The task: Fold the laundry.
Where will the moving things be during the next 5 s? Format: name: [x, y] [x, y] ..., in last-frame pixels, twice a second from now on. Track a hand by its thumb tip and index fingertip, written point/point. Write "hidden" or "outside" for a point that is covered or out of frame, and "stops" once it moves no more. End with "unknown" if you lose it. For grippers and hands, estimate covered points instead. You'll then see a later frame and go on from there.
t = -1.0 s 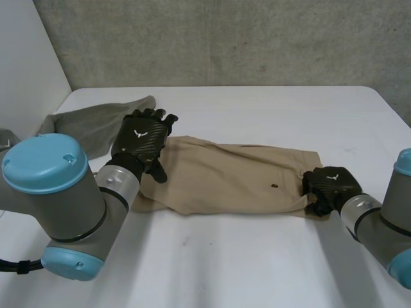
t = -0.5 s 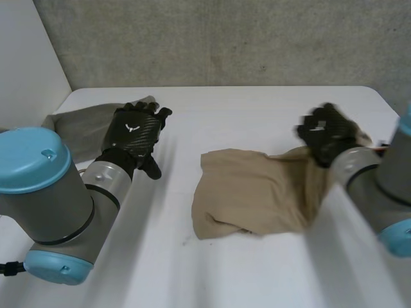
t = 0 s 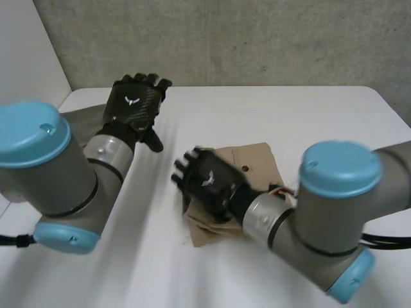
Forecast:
tan shorts: [236, 197] [236, 197] [236, 197] [236, 197] [232, 194] [258, 156] [346, 127] [374, 130] [377, 133] stops
left robot hand: [159, 150]/[170, 83] [222, 196]/[239, 142] [212, 178]/[233, 118] [208, 175]/[236, 109] [207, 180]/[238, 112] [207, 182]/[238, 115] [207, 186]/[238, 120] [206, 185]/[236, 119] [166, 161]/[191, 95] [72, 127]/[81, 78] [140, 134]/[152, 95]
right robot hand: [215, 220]/[173, 178] [274, 203]/[256, 153] [286, 197]/[274, 143] [279, 220]/[270, 165] [261, 220]/[259, 184] [289, 156]/[287, 131] [374, 127]/[379, 106] outside outside [287, 145]/[265, 85] [307, 170]/[284, 110]

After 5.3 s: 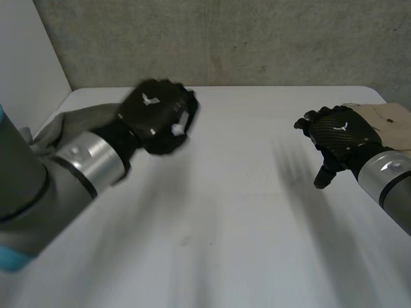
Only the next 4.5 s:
gray towel: [72, 139] [75, 138] [79, 136] [130, 161] [212, 205] [228, 214] [235, 202] [245, 191] [249, 189] [249, 190]
left robot hand: [182, 138]/[195, 105] [125, 135]/[134, 109] [69, 132]/[73, 114] [83, 140]/[92, 109] [145, 155]/[165, 97] [143, 219]/[171, 170] [149, 224]/[175, 176] [156, 222]/[178, 180] [160, 218]/[177, 186] [162, 221]/[179, 191]
right robot hand: [319, 185]/[296, 126] [316, 193]/[293, 135] [314, 201]/[291, 143] [316, 201]/[292, 144] [319, 195]/[295, 138] [292, 276]/[246, 218] [295, 229]/[274, 190] [322, 198]/[313, 170] [335, 194]/[327, 170] [334, 197]/[326, 174]

